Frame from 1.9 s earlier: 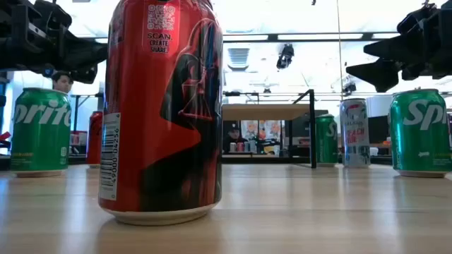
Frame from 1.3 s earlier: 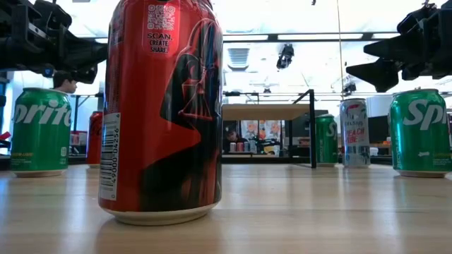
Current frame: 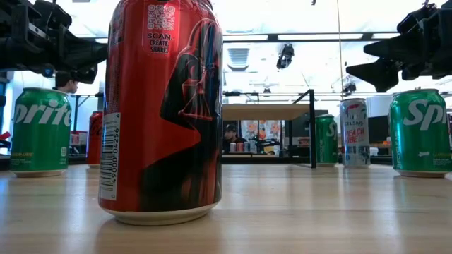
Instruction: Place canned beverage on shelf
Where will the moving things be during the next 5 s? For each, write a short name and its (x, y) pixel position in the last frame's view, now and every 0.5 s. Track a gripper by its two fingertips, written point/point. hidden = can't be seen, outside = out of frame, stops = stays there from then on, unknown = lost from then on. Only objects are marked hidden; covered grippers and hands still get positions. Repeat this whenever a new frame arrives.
robot's left gripper: (120, 46)/(120, 46) (120, 46)/(120, 46) (120, 46)/(120, 46) (120, 45)/(120, 45) (120, 32)/(120, 32) (120, 31)/(120, 31) (121, 33)/(121, 33) (125, 42)/(125, 42) (131, 51)/(131, 49) (138, 53)/(140, 48) (144, 50)/(149, 44)
robot's right gripper: (363, 62)/(347, 78) (363, 63)/(347, 76) (363, 59)/(347, 79) (361, 59)/(347, 80) (359, 56)/(346, 77) (348, 68)/(347, 85) (348, 68)/(347, 85) (348, 69)/(347, 84) (348, 69)/(347, 84) (345, 69)/(350, 85) (346, 48)/(350, 66)

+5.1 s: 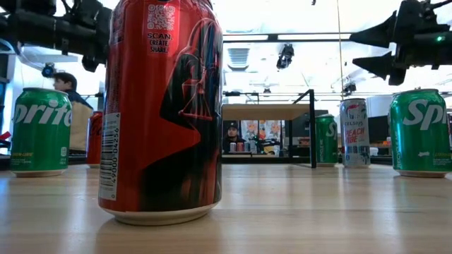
robot's left gripper: (146, 53)/(152, 45) (149, 44)/(156, 36) (152, 43)/(158, 36) (158, 28)/(161, 21) (162, 34)/(165, 27) (163, 43)/(166, 36) (167, 49)/(171, 42) (166, 47)/(169, 41) (150, 34)/(152, 29) (145, 30)/(146, 25) (141, 30)/(142, 26)
robot's right gripper: (346, 49)/(350, 67) (346, 52)/(349, 68) (344, 58)/(351, 76) (330, 65)/(342, 79) (339, 78)/(357, 80) (334, 84)/(349, 79) (337, 86)/(352, 82) (333, 86)/(345, 92) (337, 69)/(343, 82) (344, 61)/(345, 78) (348, 52)/(346, 70)

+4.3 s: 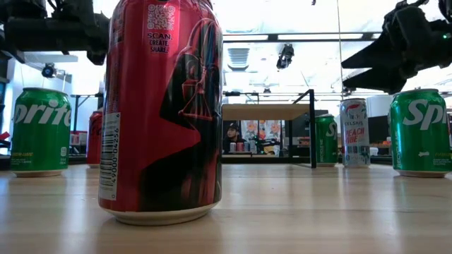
robot's left gripper: (146, 33)/(147, 29) (146, 32)/(147, 28) (139, 35)/(139, 31) (141, 40)/(142, 32) (134, 37)/(134, 28) (137, 37)/(137, 29) (141, 45)/(143, 38) (144, 49)/(148, 41) (149, 45)/(153, 36) (159, 46)/(163, 38) (163, 51)/(168, 44)
robot's right gripper: (343, 65)/(344, 82) (347, 44)/(343, 66) (352, 51)/(350, 70) (356, 46)/(356, 66) (356, 50)/(357, 71) (357, 47)/(359, 66) (357, 71)/(363, 87) (355, 65)/(366, 75) (354, 81)/(369, 85) (347, 103)/(361, 105) (345, 110)/(357, 111)

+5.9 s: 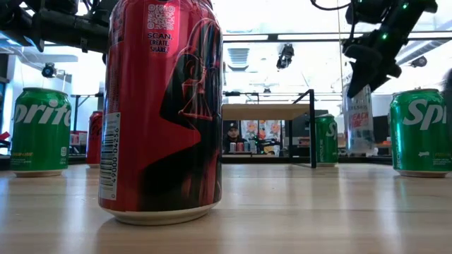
white Celsius Peach Vibe can: (358, 119) (341, 89) (321, 64) (291, 65) (278, 78) (277, 78) (275, 79) (273, 80) stops
robot's right gripper: (350, 94)/(359, 96) (343, 62)/(351, 66) (315, 42)/(324, 45) (288, 46)/(295, 48) (276, 58)/(282, 61) (276, 61)/(282, 65) (273, 64)/(278, 68) (271, 63)/(277, 68) (273, 65)/(279, 70) (273, 64)/(279, 69) (278, 50)/(284, 56)

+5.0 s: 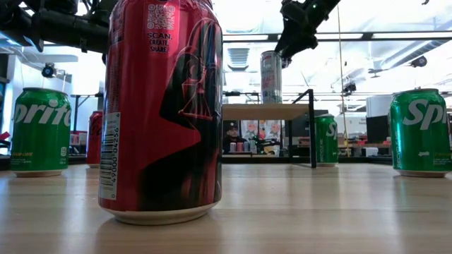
robot's right gripper: (278, 50)/(284, 56) (289, 45)/(294, 52) (302, 36)/(307, 44) (312, 36)/(316, 45) (323, 45)/(327, 54) (324, 50)/(328, 59) (323, 54)/(328, 62) (328, 69)/(333, 77) (340, 71)/(344, 82) (345, 65)/(348, 79) (348, 59)/(351, 74)

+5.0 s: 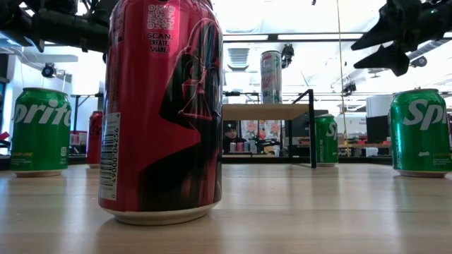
robot's left gripper: (163, 50)/(168, 43) (165, 52)/(169, 44) (164, 49)/(168, 41) (165, 46)/(168, 38) (165, 42)/(169, 34) (167, 42)/(170, 34) (167, 41)/(170, 33) (169, 44)/(173, 36) (169, 42)/(173, 33) (169, 39)/(174, 30) (192, 43)/(198, 38)
robot's right gripper: (348, 59)/(351, 74) (347, 53)/(350, 67) (348, 57)/(348, 72) (353, 53)/(352, 69) (353, 53)/(353, 69) (354, 36)/(353, 54) (361, 29)/(359, 49) (363, 22)/(360, 40) (385, 45)/(382, 59) (401, 73)/(410, 79) (338, 32)/(342, 57)

